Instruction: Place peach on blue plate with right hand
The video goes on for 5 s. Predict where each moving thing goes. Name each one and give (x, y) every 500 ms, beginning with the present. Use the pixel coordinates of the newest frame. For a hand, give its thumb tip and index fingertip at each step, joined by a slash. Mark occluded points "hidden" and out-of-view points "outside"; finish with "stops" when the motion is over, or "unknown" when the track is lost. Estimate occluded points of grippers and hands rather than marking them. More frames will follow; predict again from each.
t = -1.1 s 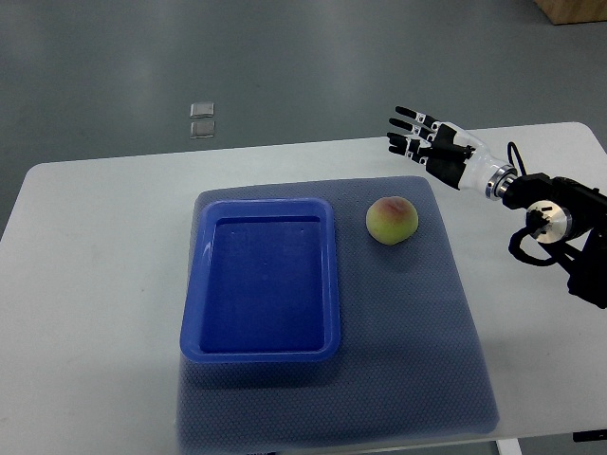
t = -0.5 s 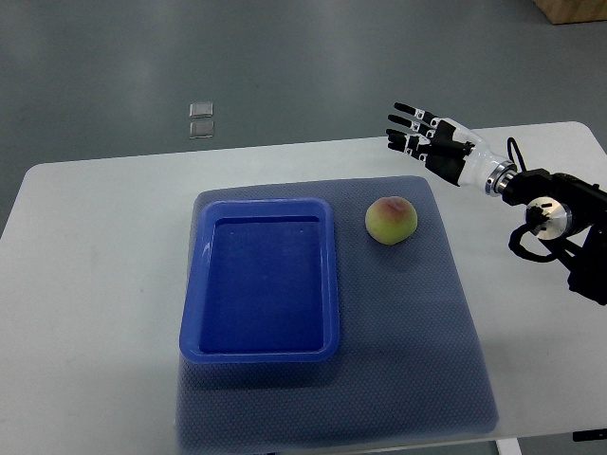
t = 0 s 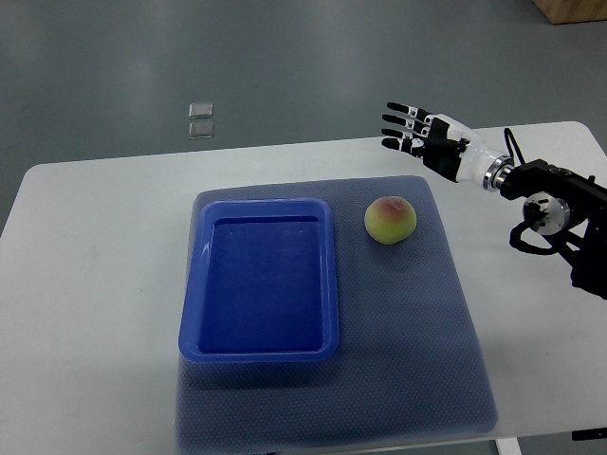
yellow-red peach: (392, 220) (392, 220) (392, 220) (392, 220) (392, 220) (392, 220) (392, 220) (392, 220) (389, 219) (367, 214) (314, 229)
white and black robot hand: (414, 140)/(387, 105) (423, 152)/(394, 104) (405, 196)/(389, 138) (398, 219)/(372, 160) (394, 231)/(369, 173) (393, 241)/(366, 184) (390, 245)/(363, 188) (388, 243)/(362, 196) (383, 241)/(362, 201) (362, 236)/(339, 198) (313, 254)/(284, 216)

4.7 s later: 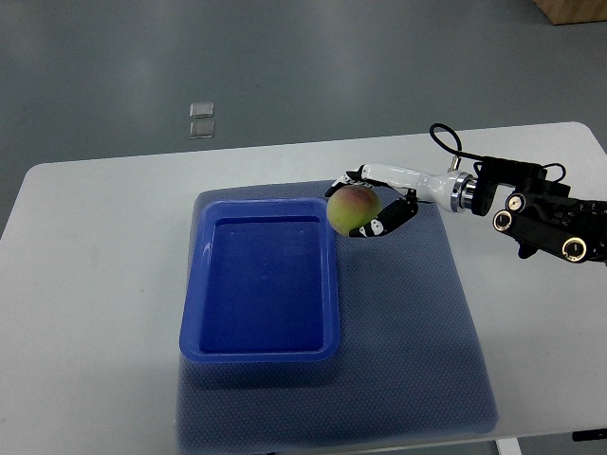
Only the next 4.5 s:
yellow-red peach: (354, 210) (289, 241) (263, 269) (250, 290) (254, 289) stops
white and black robot hand: (350, 233)/(325, 195) (290, 268)/(258, 230) (267, 296)/(230, 261) (257, 317)/(217, 285) (260, 316)/(219, 283) (264, 315)/(212, 274) (264, 302)/(214, 242) (269, 228)/(255, 163) (341, 194)/(323, 148) (401, 171)/(378, 139)

